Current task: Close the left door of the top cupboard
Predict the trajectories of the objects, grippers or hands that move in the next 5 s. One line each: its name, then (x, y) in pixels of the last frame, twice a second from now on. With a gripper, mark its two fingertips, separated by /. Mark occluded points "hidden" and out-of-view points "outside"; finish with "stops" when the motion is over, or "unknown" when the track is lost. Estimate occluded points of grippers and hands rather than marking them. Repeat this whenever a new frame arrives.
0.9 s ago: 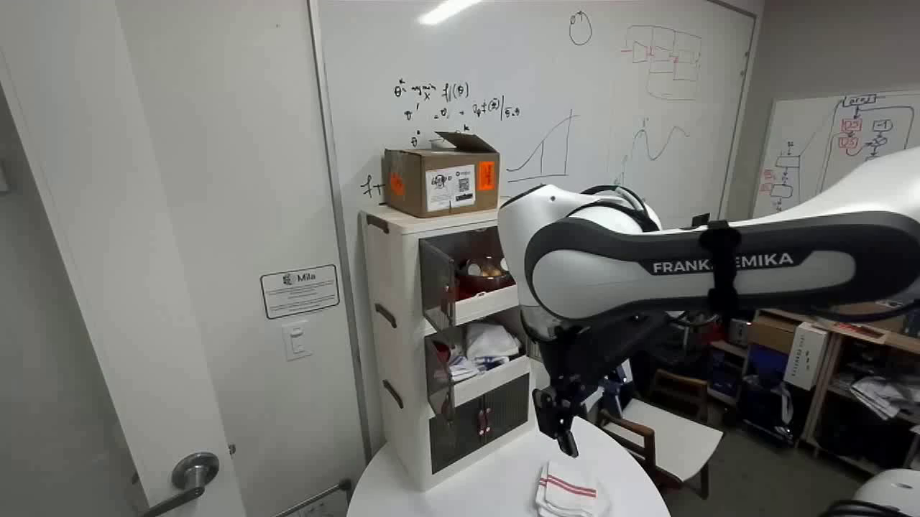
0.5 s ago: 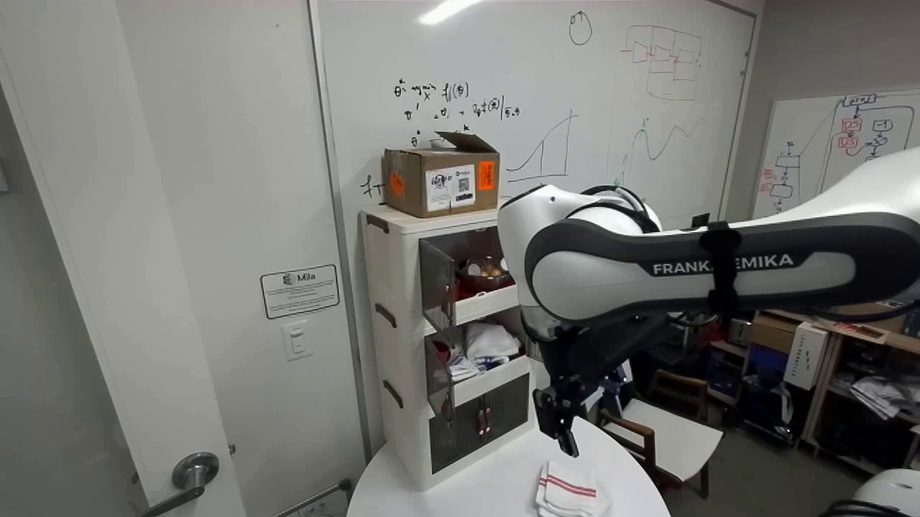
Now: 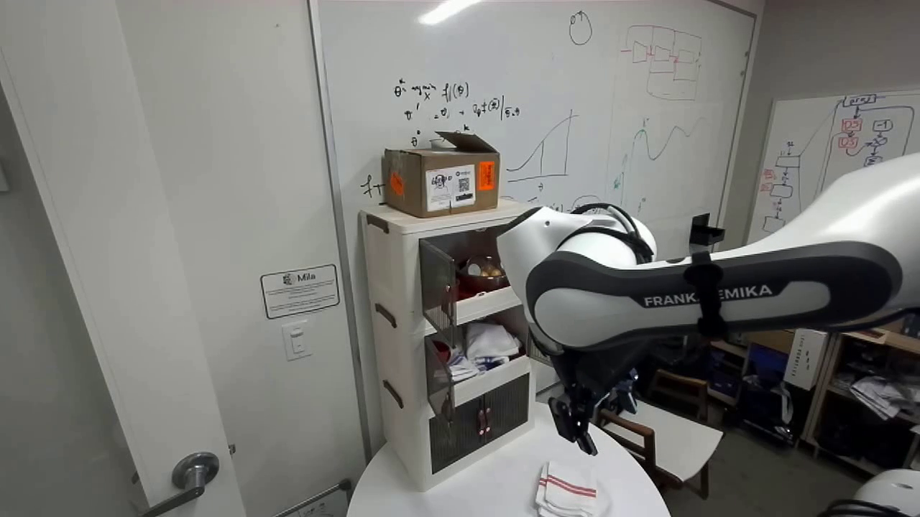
translucent dark cupboard door: (437, 284) (437, 284) (437, 284) (437, 284) (437, 284) (437, 284) (440, 283) (451, 278) (459, 274) stops
gripper: (629, 409)/(592, 447) (634, 408)/(597, 441) (623, 383)/(585, 409) (563, 312)/(521, 326) (510, 281)/(468, 283) (479, 272)/(439, 272) (487, 262)/(448, 266) (517, 247)/(480, 256) (543, 238)/(509, 244) (514, 267)/(476, 272) (510, 290)/(472, 300)

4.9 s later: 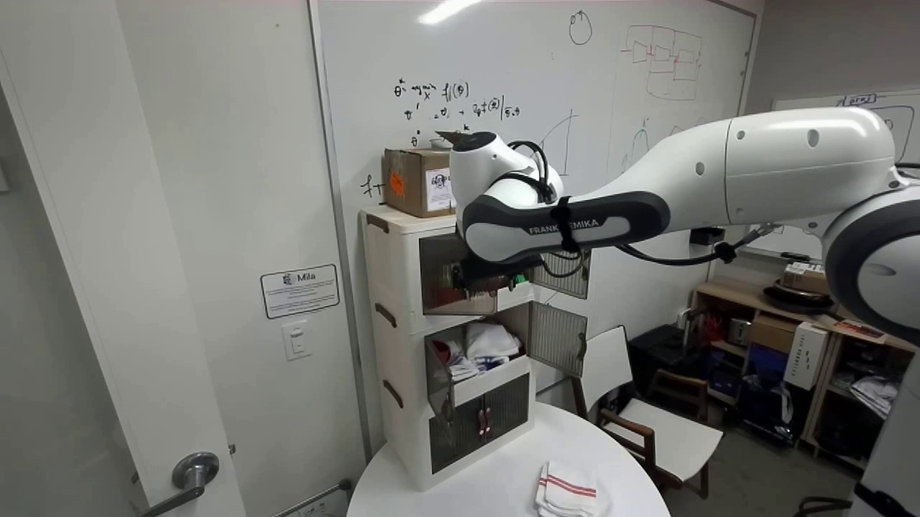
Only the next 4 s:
gripper: (509, 288)/(471, 297) (515, 293)/(480, 305) (509, 287)/(475, 297) (513, 279)/(481, 288) (513, 271)/(482, 281) (508, 265)/(479, 276) (505, 275)/(477, 286) (501, 269)/(472, 280) (505, 279)/(472, 291)

